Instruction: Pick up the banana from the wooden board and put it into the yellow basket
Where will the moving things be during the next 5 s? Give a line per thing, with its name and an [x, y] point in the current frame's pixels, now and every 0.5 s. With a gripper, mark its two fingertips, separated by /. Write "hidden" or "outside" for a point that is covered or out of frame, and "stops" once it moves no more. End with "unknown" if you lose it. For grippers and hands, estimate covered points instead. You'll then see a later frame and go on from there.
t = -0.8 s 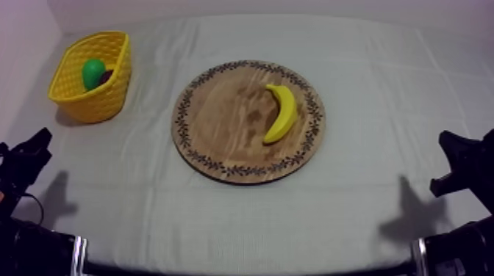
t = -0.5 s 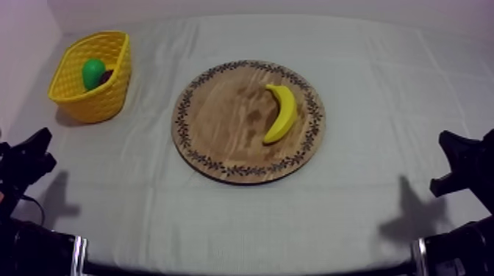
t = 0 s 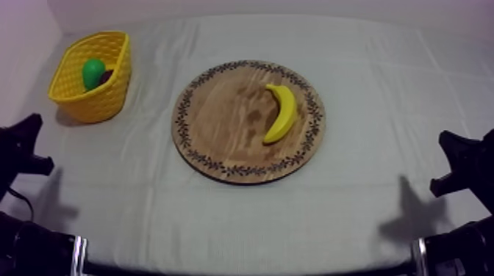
robot's left gripper: [39, 120]/[39, 120] [23, 25]/[23, 25] outside [192, 39]/[192, 39] [250, 54]/[250, 54] [278, 54]/[289, 56] [255, 57]/[308, 62] [251, 73]/[300, 79] [252, 88]/[293, 94] [255, 98]/[294, 105] [260, 100]/[296, 107]

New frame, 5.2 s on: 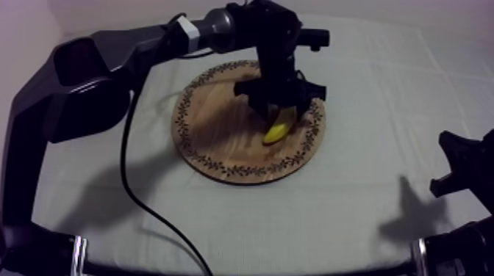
yellow banana: [284, 114] [281, 116] [271, 100] [245, 51] hidden [84, 0] [79, 38] [80, 62] [84, 81] [87, 81] [90, 80]
green toy fruit: [93, 74] [93, 74] [93, 74] [93, 74] [93, 74] [93, 74] [93, 74] [97, 71] [101, 66] stops
robot's left gripper: [257, 104]/[290, 110] [263, 108]/[286, 113] [260, 98]/[274, 102] [223, 28]/[237, 28] outside outside [73, 30]/[84, 27] [69, 59]/[85, 55] [57, 46]/[84, 36] [30, 29]/[44, 22] [22, 89]/[32, 86]

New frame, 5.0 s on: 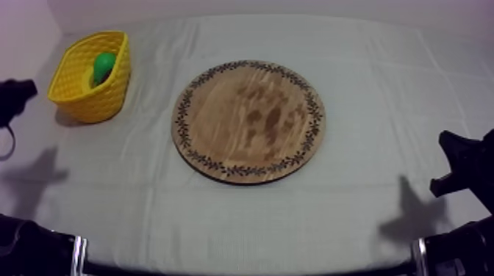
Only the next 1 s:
robot's left gripper: [22, 89]/[32, 86] [36, 136]/[41, 136] [34, 137]/[38, 137]

